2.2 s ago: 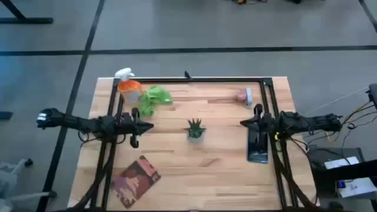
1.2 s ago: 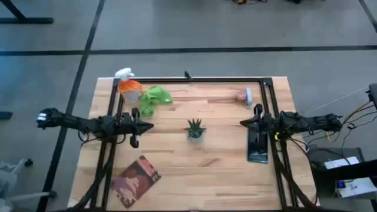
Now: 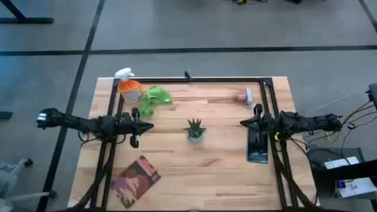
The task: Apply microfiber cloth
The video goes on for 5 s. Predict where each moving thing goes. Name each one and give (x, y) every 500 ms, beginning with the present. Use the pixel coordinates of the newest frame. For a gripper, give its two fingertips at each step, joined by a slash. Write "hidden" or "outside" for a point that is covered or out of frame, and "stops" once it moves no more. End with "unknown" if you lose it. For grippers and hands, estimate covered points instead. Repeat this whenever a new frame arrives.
left gripper: (154, 125)/(154, 127) (154, 125)/(154, 127) (154, 125)/(154, 127) (154, 122)/(154, 124) (154, 122)/(154, 124) (153, 120)/(154, 123) (157, 120)/(158, 130) (159, 119)/(162, 132) (160, 108)/(167, 119) (158, 99)/(166, 108) (156, 98)/(164, 106)
right gripper: (240, 122)/(240, 124) (240, 122)/(240, 124) (240, 122)/(240, 124) (240, 121)/(240, 123) (240, 119)/(240, 121) (241, 119)/(241, 121) (241, 121)/(241, 122) (240, 121)/(240, 122) (237, 121)/(237, 122) (231, 122)/(231, 124) (231, 122)/(231, 124)

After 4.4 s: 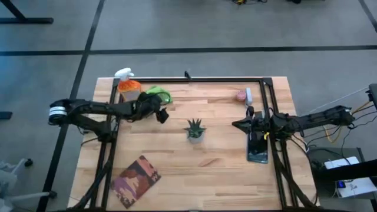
green microfiber cloth: (154, 99) (154, 99) (154, 99) (153, 99) (162, 112) (168, 136) (172, 147) (178, 148) (182, 136) (183, 135) (195, 142)
small potted succulent: (195, 131) (195, 131) (195, 131) (195, 131) (195, 131) (195, 131) (195, 131) (196, 125) (192, 105) (189, 98) (190, 98)
left gripper: (159, 99)/(167, 108) (156, 98)/(164, 107) (155, 99)/(162, 106) (157, 102)/(160, 104) (168, 116)/(169, 117) (172, 146)/(172, 148) (187, 154)/(187, 156) (197, 141)/(197, 143) (197, 119)/(197, 120) (202, 124)/(202, 125) (203, 133)/(203, 135)
right gripper: (232, 122)/(232, 124) (231, 122)/(231, 124) (231, 122)/(231, 124) (231, 122)/(231, 124) (231, 122)/(231, 124) (232, 122)/(232, 123) (232, 121)/(232, 122) (231, 121)/(231, 123) (227, 124)/(227, 126) (223, 127)/(223, 129) (215, 129)/(215, 131)

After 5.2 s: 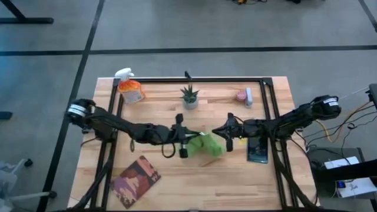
green microfiber cloth: (203, 145) (200, 149) (198, 149) (191, 140) (190, 141) (190, 141) (190, 141) (188, 141) (182, 142) (180, 142) (178, 142)
black tablet: (257, 145) (257, 145) (257, 145) (257, 145) (257, 145) (257, 145) (257, 145) (258, 145) (255, 146) (239, 148) (224, 150)
left gripper: (200, 133)/(200, 135) (189, 135)/(189, 137) (181, 142)/(181, 143) (167, 150)/(166, 151) (162, 152)/(162, 154) (169, 149)/(168, 155) (176, 145)/(176, 155) (178, 143)/(178, 150) (169, 143)/(170, 146) (173, 142)/(174, 145) (177, 140)/(178, 144)
right gripper: (211, 130)/(211, 132) (204, 137)/(204, 139) (203, 145)/(203, 147) (208, 135)/(208, 137) (221, 131)/(221, 133) (227, 132)/(228, 135) (231, 134)/(232, 139) (230, 137)/(232, 143) (227, 139)/(229, 144) (218, 141)/(220, 146) (210, 143)/(211, 148)

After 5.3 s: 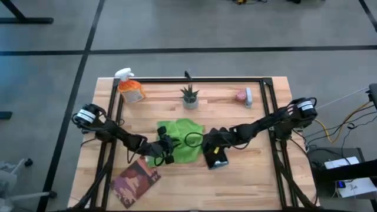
left gripper: (180, 140)/(181, 143) (174, 139)/(175, 142) (168, 138)/(170, 141) (160, 123)/(162, 127) (150, 104)/(155, 110) (156, 108)/(160, 115) (166, 114)/(169, 122) (187, 125)/(190, 134) (201, 126)/(204, 136) (204, 130)/(204, 138) (204, 132)/(203, 138)
right gripper: (204, 145)/(206, 149) (208, 143)/(209, 147) (211, 142)/(212, 146) (211, 142)/(212, 146) (210, 144)/(211, 147) (211, 145)/(213, 148) (213, 148)/(214, 151) (214, 159)/(213, 164) (218, 161)/(216, 166) stops

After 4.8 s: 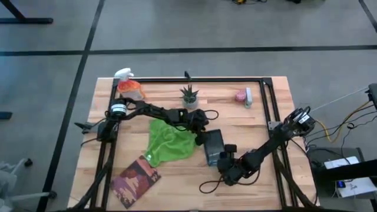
black tablet: (214, 148) (213, 150) (211, 153) (208, 154) (209, 154) (207, 155) (201, 160) (198, 165) (196, 165) (193, 161) (194, 155)
left gripper: (204, 131)/(204, 138) (203, 134)/(202, 138) (199, 137)/(197, 140) (194, 141)/(192, 143) (196, 140)/(195, 143) (197, 140)/(196, 143) (195, 146)/(192, 148) (191, 152)/(188, 153) (184, 153)/(182, 155) (178, 153)/(176, 155) (179, 148)/(177, 150)
right gripper: (220, 162)/(217, 165) (219, 164)/(217, 166) (219, 165)/(216, 167) (219, 165)/(216, 167) (219, 165)/(217, 168) (217, 165)/(215, 168) (216, 165)/(214, 167) (214, 166)/(212, 169) (210, 170)/(208, 173) (204, 168)/(203, 170) (206, 161)/(205, 164)

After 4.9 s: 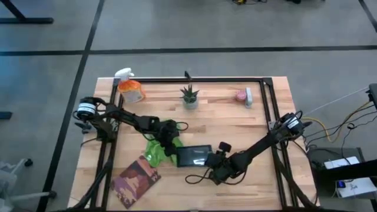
black tablet: (194, 156) (194, 151) (194, 147) (193, 145) (193, 144) (188, 142) (188, 141) (188, 141) (190, 144) (193, 145) (197, 143)
left gripper: (178, 150)/(177, 152) (181, 142)/(180, 144) (183, 136)/(181, 139) (183, 133)/(181, 136) (182, 132)/(181, 135) (179, 131)/(177, 134) (177, 131)/(175, 134) (176, 131)/(174, 135) (177, 132)/(174, 139) (173, 125)/(171, 133) (162, 106)/(166, 115)
right gripper: (207, 161)/(206, 164) (204, 160)/(202, 163) (203, 159)/(201, 161) (203, 157)/(201, 159) (202, 153)/(199, 158) (200, 143)/(199, 151) (203, 135)/(203, 144) (202, 136)/(202, 145) (204, 135)/(204, 143) (206, 134)/(207, 141) (211, 131)/(212, 138)

